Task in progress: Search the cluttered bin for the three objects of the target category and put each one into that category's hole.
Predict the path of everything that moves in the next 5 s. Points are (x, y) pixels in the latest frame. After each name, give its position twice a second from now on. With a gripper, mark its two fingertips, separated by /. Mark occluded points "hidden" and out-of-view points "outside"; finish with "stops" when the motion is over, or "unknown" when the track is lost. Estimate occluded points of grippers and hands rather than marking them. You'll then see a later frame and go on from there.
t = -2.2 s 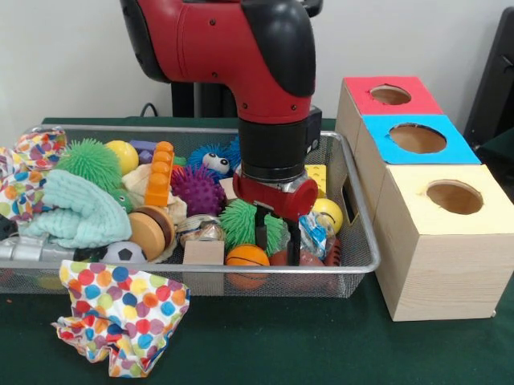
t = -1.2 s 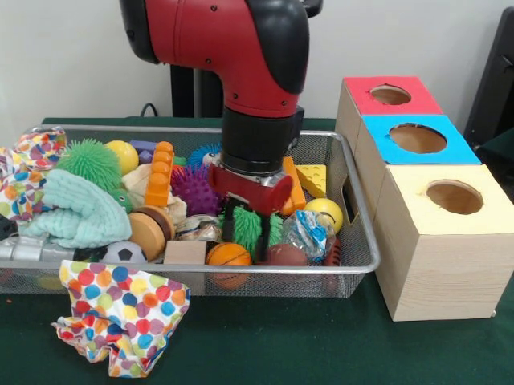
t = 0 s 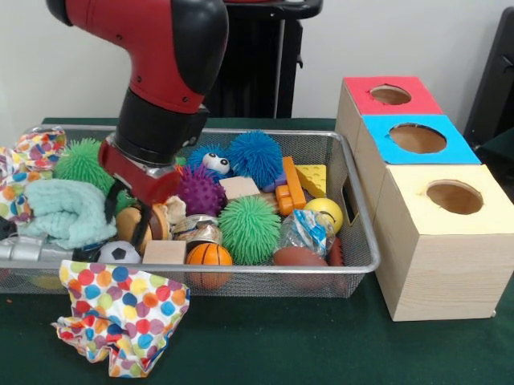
light teal cloth: (68, 213) (56, 200) (49, 198) (52, 201) (59, 206) (81, 204) (110, 197) (128, 194) (127, 197) (124, 204) (124, 207)
green spiky ball: (86, 167) (91, 169) (89, 169) (85, 169) (89, 171) (117, 169) (154, 164) (177, 165) (191, 169) (224, 170) (254, 163)
wooden toy burger: (142, 229) (141, 229) (141, 229) (141, 229) (142, 229) (146, 228) (154, 227) (158, 228) (157, 227) stops
long orange building block: (160, 174) (160, 174) (160, 174) (160, 174) (160, 174) (168, 173) (186, 173) (203, 175) (214, 173) (226, 165) (226, 161)
yellow ball: (119, 159) (119, 159) (119, 159) (119, 159) (121, 160) (138, 156) (149, 156) (146, 159) (141, 159) (132, 160) (124, 162)
cream cloth: (153, 200) (153, 197) (153, 197) (153, 197) (154, 197) (162, 198) (174, 199) (181, 201) (184, 197) (185, 188) (185, 183)
purple knobbly ball: (198, 192) (198, 192) (198, 192) (198, 192) (198, 192) (199, 192) (205, 193) (211, 195) stops
purple building block: hidden (145, 152) (145, 152) (145, 152) (146, 151) (155, 148) (162, 146) hidden hidden hidden (151, 147)
polka dot cloth: (27, 175) (23, 175) (18, 173) (18, 173) (20, 173) (29, 177) (40, 180) (44, 179) stops
gripper: (124, 241)/(103, 224) (68, 198)/(51, 178) (23, 182)/(10, 160) (34, 188)/(25, 168) (54, 201)/(46, 183) (96, 203)/(88, 189) (147, 192)/(136, 180) (170, 194)/(157, 183) (177, 200)/(165, 189) (223, 201)/(209, 190) (298, 182)/(279, 171)

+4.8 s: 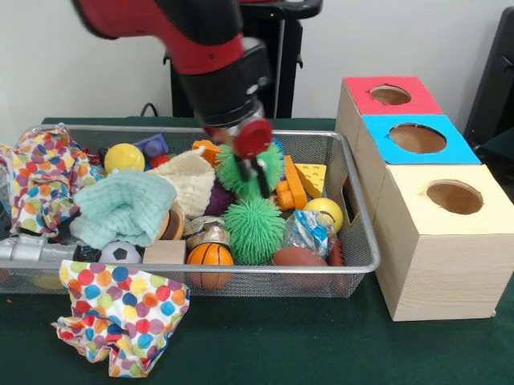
green spiky ball: (250, 168) (260, 156) (220, 159) (251, 177) (276, 192) stops
long orange building block: (226, 160) (227, 162) (234, 165) (234, 164) (233, 164) (234, 164) (235, 164) (238, 164) stops
yellow ball: (124, 162) (124, 162) (124, 162) (124, 162) (125, 164) (125, 173) (125, 171) (122, 168) stops
purple building block: (151, 147) (151, 147) (151, 147) (151, 147) (148, 147) (138, 150) (146, 157) (156, 163) (160, 162) (160, 165) (159, 168)
gripper: (268, 192)/(251, 181) (290, 171)/(271, 159) (195, 154)/(178, 139) (149, 140)/(135, 124) (119, 140)/(109, 124) (110, 159)/(101, 143) (135, 166)/(125, 150) (163, 168)/(154, 154) (175, 169)/(167, 156) (179, 178)/(169, 167) (177, 184)/(162, 175)

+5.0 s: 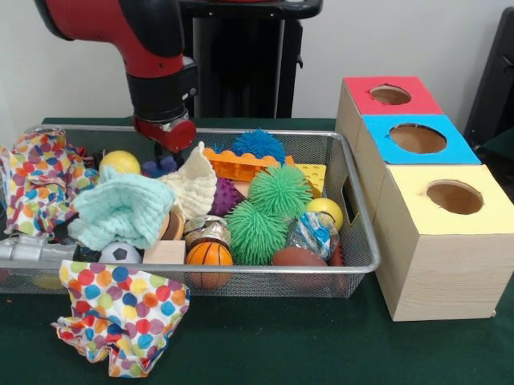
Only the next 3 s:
yellow ball: (120, 169) (115, 165) (112, 168) (110, 170) (111, 170) (124, 160) (120, 161)
purple building block: (159, 168) (145, 171) (138, 171) (137, 170) (142, 166) (143, 160) (143, 160)
gripper: (177, 184)/(162, 175) (145, 194)/(125, 184) (133, 191)/(113, 181) (140, 187)/(125, 176) (141, 182)/(125, 170) (182, 198)/(159, 185) (229, 205)/(205, 191)

